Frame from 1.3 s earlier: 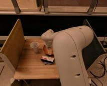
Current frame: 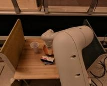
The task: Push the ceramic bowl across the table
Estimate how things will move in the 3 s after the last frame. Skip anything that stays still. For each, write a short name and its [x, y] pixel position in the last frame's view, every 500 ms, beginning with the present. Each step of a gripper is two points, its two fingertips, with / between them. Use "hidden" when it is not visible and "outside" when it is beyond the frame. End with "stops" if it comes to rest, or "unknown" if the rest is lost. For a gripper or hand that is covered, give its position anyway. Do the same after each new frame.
robot's right gripper: [50, 55]/[49, 48] [50, 55]/[49, 48] [49, 53]/[49, 49] [49, 51]/[49, 51] [51, 55]/[51, 54] [50, 56]/[50, 56] [51, 57]/[51, 56]

